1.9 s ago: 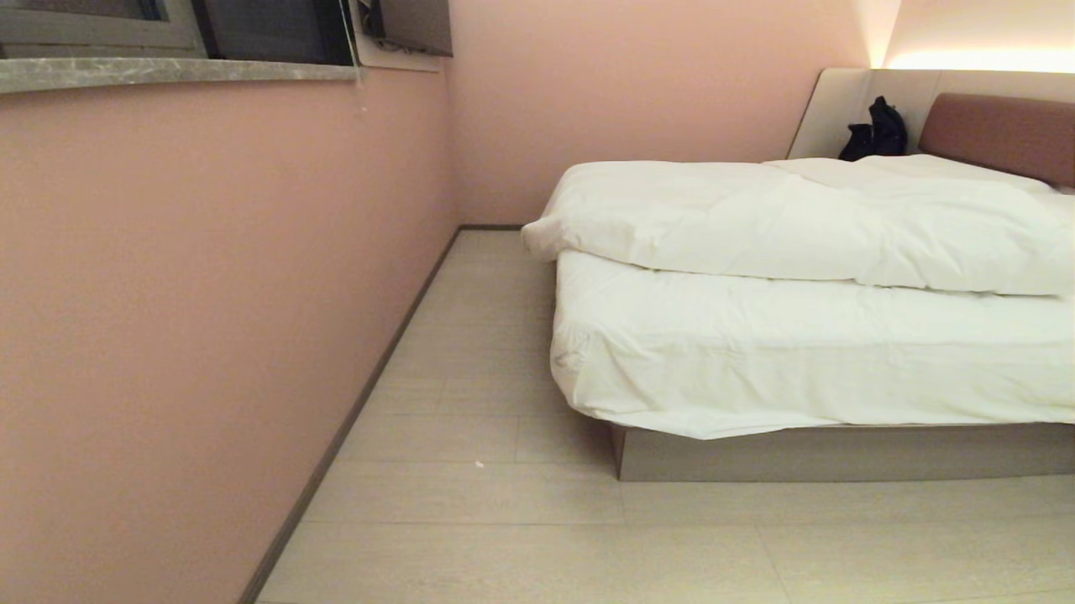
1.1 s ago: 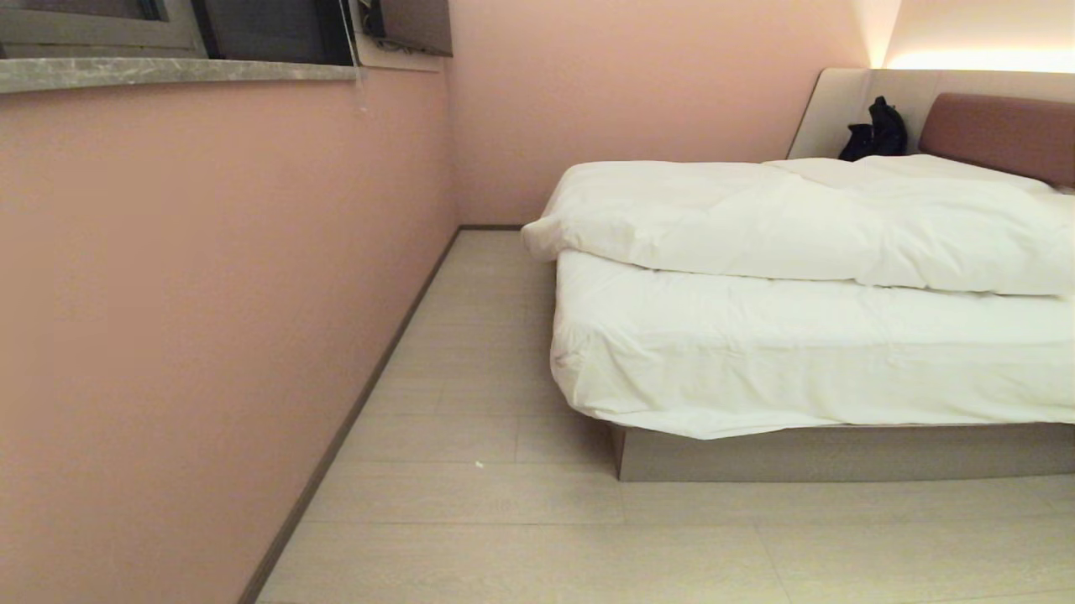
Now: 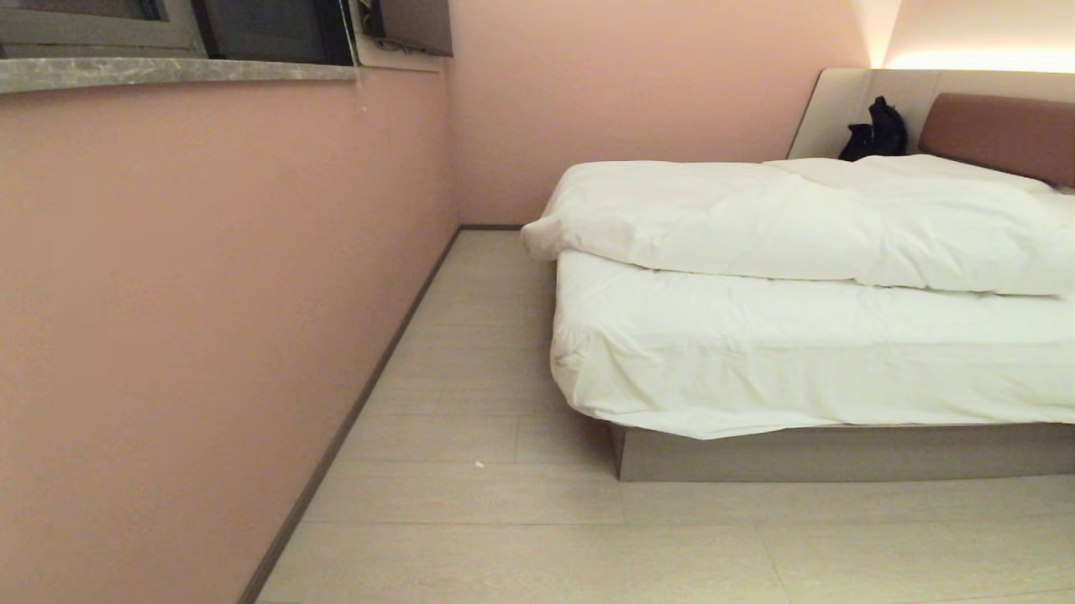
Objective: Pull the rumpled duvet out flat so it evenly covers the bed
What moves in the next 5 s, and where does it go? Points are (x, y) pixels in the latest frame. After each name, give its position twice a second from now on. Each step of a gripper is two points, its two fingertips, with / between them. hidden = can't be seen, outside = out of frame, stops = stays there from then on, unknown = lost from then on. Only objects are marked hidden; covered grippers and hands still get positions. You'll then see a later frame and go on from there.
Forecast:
white duvet: (806, 225) (806, 225) (806, 225) (809, 227) (816, 237) (821, 249) (825, 262) (826, 273) (826, 275) (824, 276) (815, 277)

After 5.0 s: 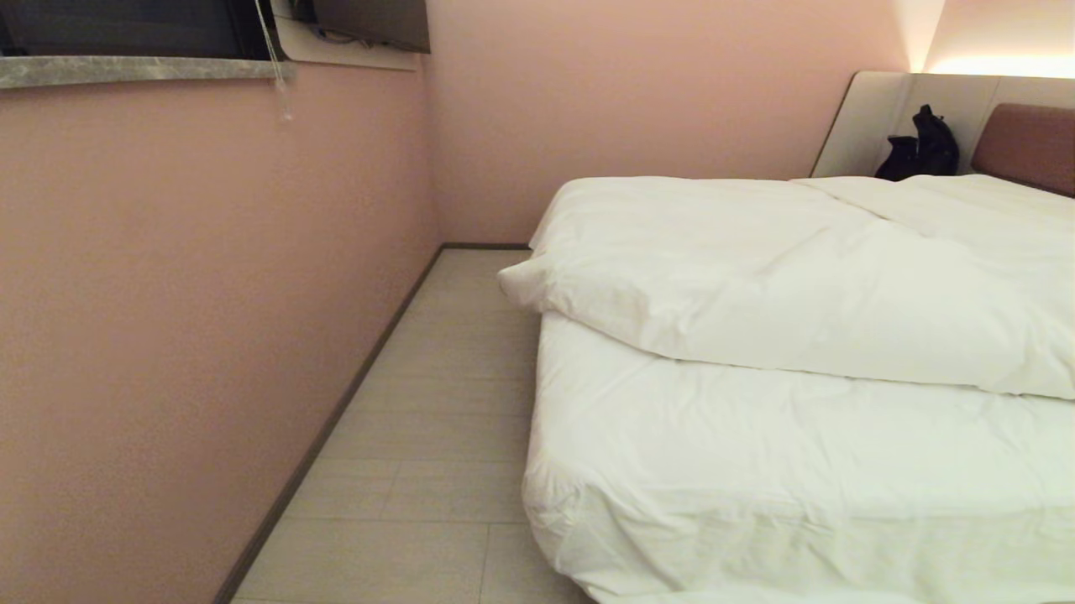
white duvet: (815, 277) (798, 280) (784, 282) (769, 285) (764, 287) (764, 287) (764, 295) (764, 303) stops

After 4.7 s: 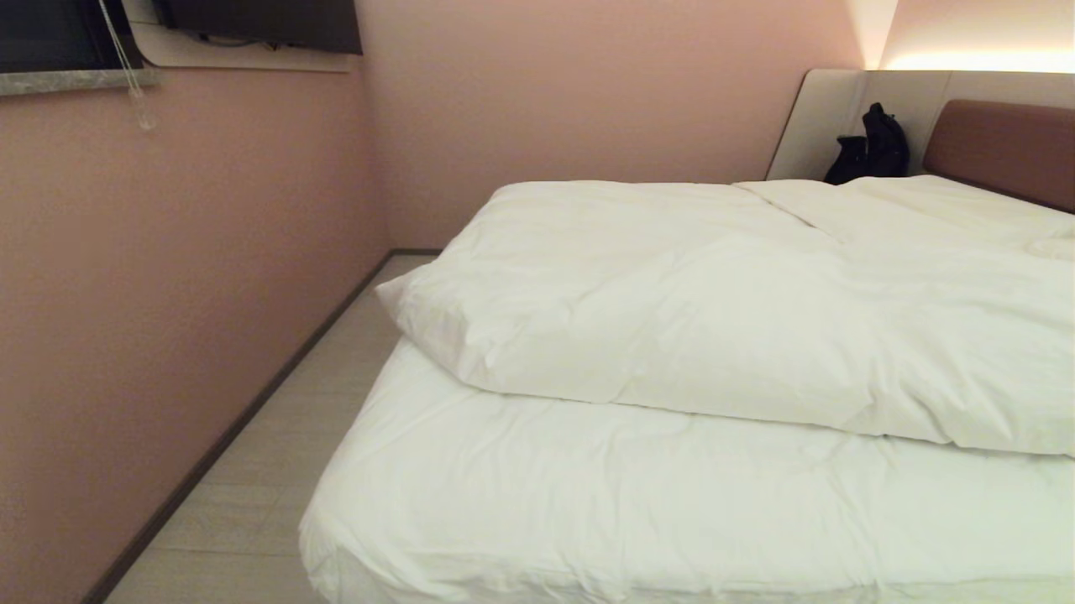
robot's left gripper: outside outside outside outside outside outside outside (183, 299)/(184, 297) (336, 280)/(337, 279) (426, 283)/(427, 282) (474, 308)/(475, 307)

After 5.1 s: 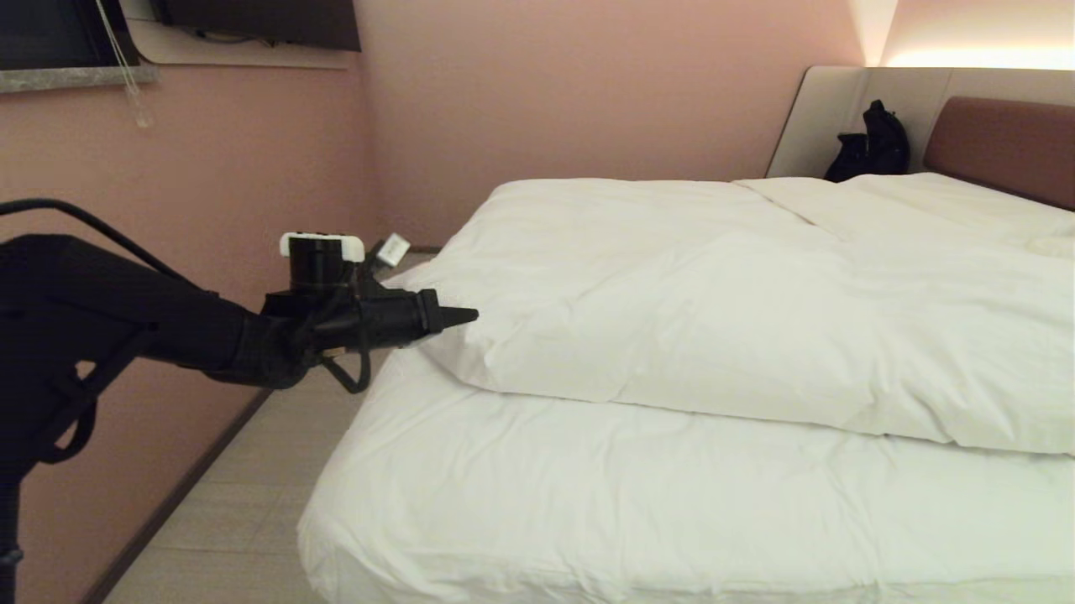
robot's left gripper: (479, 313)/(480, 313) (500, 312)/(501, 312) (514, 302)/(515, 302) (524, 325)/(525, 325) (522, 321)/(532, 325) (525, 311)/(553, 328) (534, 306)/(569, 330) (543, 313)/(580, 340) (554, 324)/(591, 354) (554, 331)/(592, 361) (561, 334)/(589, 357)

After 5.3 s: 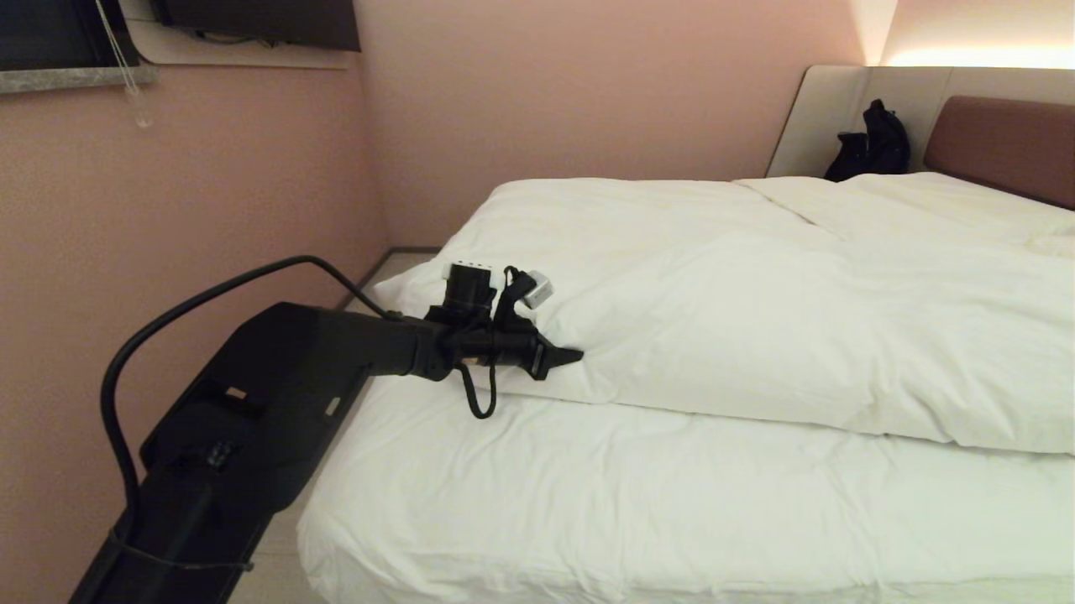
robot's left gripper: (566, 338)/(584, 353) (578, 348)/(579, 350) (583, 383)/(585, 385) (590, 440)/(593, 443) (592, 458)/(594, 461) (594, 457)/(596, 460) (588, 455)/(597, 468) (576, 426)/(605, 467) (542, 376)/(585, 423) (527, 297)/(583, 339) (563, 279)/(572, 286)

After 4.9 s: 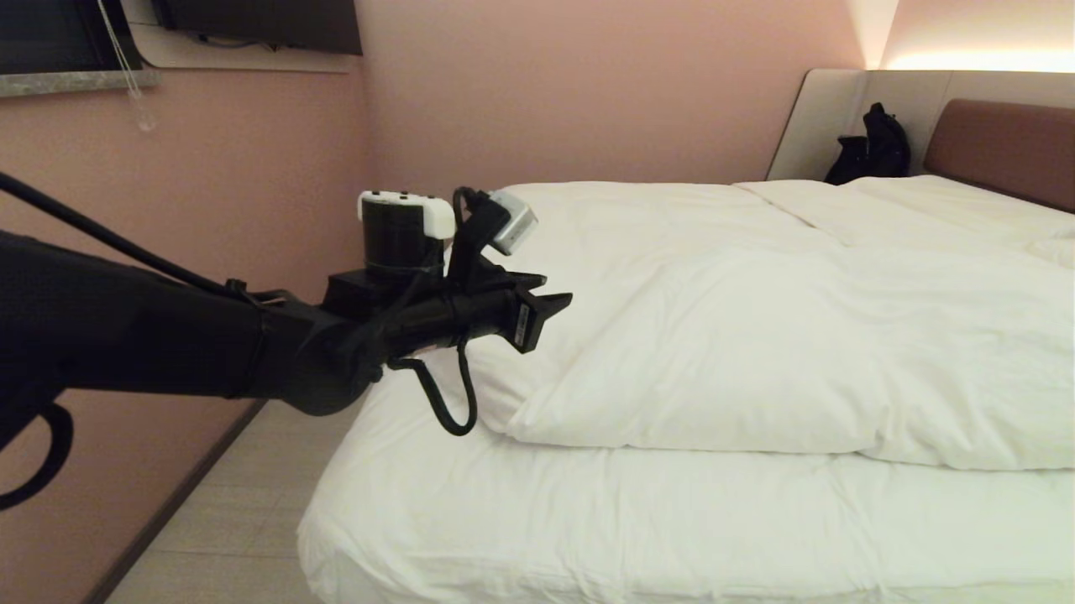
robot's left gripper: (552, 280)/(574, 295) (608, 251)/(610, 252) (645, 266)/(647, 267) (658, 279)/(660, 280) (659, 306)/(660, 306) (656, 316)/(658, 317) (656, 316)/(657, 317) (657, 318)/(658, 319) (653, 313)/(655, 314) (643, 308)/(665, 323) (634, 302)/(677, 332)

